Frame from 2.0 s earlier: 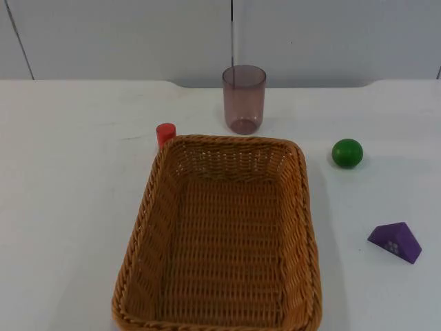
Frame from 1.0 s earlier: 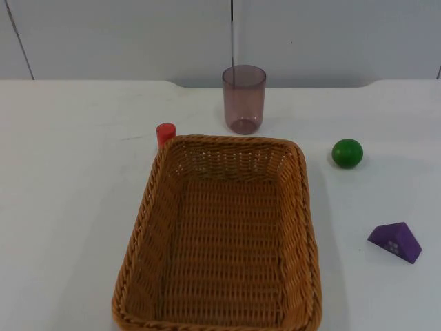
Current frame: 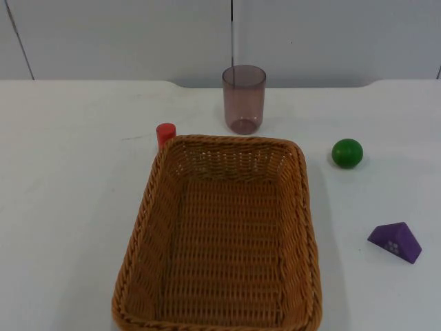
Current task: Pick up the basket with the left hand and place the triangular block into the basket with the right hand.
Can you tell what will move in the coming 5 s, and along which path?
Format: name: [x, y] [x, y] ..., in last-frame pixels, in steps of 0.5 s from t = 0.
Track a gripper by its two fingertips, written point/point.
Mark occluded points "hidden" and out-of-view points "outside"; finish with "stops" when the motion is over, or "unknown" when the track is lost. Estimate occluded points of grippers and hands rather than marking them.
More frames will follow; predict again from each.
brown wicker basket: [221, 236] [221, 236] [221, 236] [221, 236] [221, 236] [221, 236] [219, 237] [191, 230] [127, 210] [111, 205] [108, 204]
robot's left gripper: outside outside outside outside/[29, 179] [38, 229]/[108, 225] [115, 224]/[177, 224] [145, 251]/[168, 251] [145, 258]/[154, 257] [64, 217]/[73, 214] [40, 217]/[49, 214] [40, 217]/[49, 214]

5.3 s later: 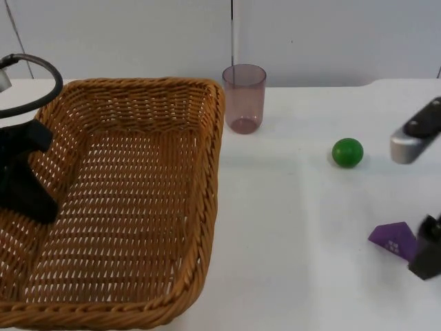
brown wicker basket: [106, 203] [106, 203] [106, 203] [106, 203] [106, 203] [106, 203] [106, 203] [106, 203] [113, 201] [131, 202] [167, 221]
purple triangular block: [396, 242] [396, 242] [400, 232] [421, 182] [416, 135] [298, 89] [214, 133] [147, 168] [154, 165] [168, 167] [196, 190]
robot's left gripper: [40, 218]/[49, 214] [40, 217]/[49, 214] [40, 217]/[49, 214] [40, 217]/[49, 214] [40, 217]/[49, 214] [40, 217]/[49, 214] [40, 217]/[49, 214] [40, 217]/[49, 214] [40, 217]/[49, 214] [89, 207]/[97, 204] [156, 266]/[165, 264]
robot's right gripper: [436, 272]/outside [394, 258]/[418, 217] [392, 247]/[401, 232] [429, 176]/outside outside [245, 70]/[263, 57] [146, 139]/[164, 127] [139, 104]/[180, 72] outside outside outside

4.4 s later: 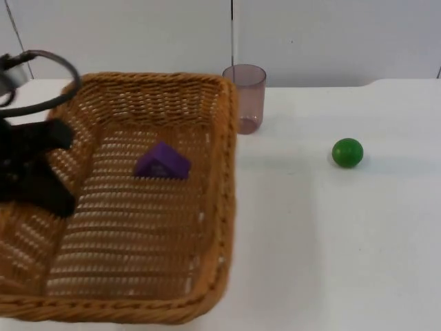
brown wicker basket: [123, 198] [160, 217] [196, 237] [225, 252] stops
purple triangular block: [162, 162] [191, 186] [220, 209] [243, 228] stops
robot's left gripper: [61, 210]/[69, 207] [152, 254]/[161, 252] [150, 273]/[184, 265] [89, 198]/[153, 191] outside/[70, 42] outside outside outside outside stops

